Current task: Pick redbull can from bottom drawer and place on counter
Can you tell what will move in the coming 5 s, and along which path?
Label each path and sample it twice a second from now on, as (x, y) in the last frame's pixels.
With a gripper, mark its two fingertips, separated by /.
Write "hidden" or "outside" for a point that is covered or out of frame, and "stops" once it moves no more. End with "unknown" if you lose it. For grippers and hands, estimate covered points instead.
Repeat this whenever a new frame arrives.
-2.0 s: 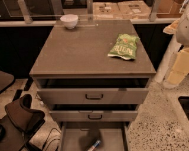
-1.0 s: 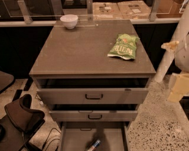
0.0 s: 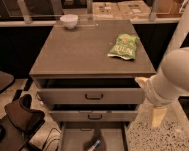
robot gripper: (136, 79)/(155, 127) (133, 87)/(152, 132) (131, 96)/(150, 138) (128, 105)/(148, 144) (125, 115)/(147, 148) (120, 123)/(145, 150) (115, 128)/(139, 150) (114, 127)/(137, 150) (111, 128)/(132, 150) (106, 131)/(126, 150) (101, 133)/(119, 150)

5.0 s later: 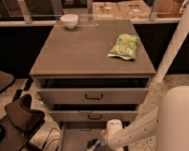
robot gripper: (101, 133)/(119, 150) (97, 134)/(115, 150) (93, 136)/(111, 150) (89, 137)/(107, 150) (85, 140)/(102, 150) (83, 141)/(100, 150) (81, 141)/(98, 150) (80, 143)/(97, 150) (83, 145)/(95, 150) (85, 147)/(94, 150) (85, 147)/(94, 150)

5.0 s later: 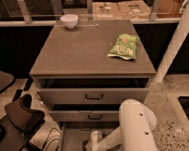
blue and silver Red Bull can: hidden hidden hidden hidden (98, 145) (103, 142) (107, 139) (112, 138) (117, 137) (119, 137) (120, 136)
robot gripper: (85, 147)/(94, 150) (85, 147)/(94, 150) (86, 148)/(95, 150) (88, 148)/(97, 150) (91, 149)/(100, 150) (94, 147)/(103, 150) (99, 144)/(109, 149) (104, 143)/(113, 146) (108, 143)/(117, 146) (110, 143)/(117, 146) (111, 142)/(118, 144)

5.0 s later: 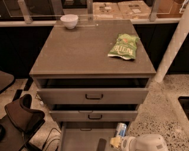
blue and silver Red Bull can: (120, 136) (121, 130) (126, 123) (126, 107) (122, 98) (117, 93) (107, 83) (95, 68) (84, 54) (73, 50) (63, 47)
robot gripper: (111, 142)/(118, 144) (113, 136)/(118, 139) (117, 130)/(121, 133) (116, 115)/(120, 119) (112, 106)/(116, 110) (107, 102)/(111, 105) (96, 91)/(101, 95) (85, 75)/(91, 79) (74, 60)/(86, 66) (63, 55)/(76, 61) (54, 51)/(66, 58)

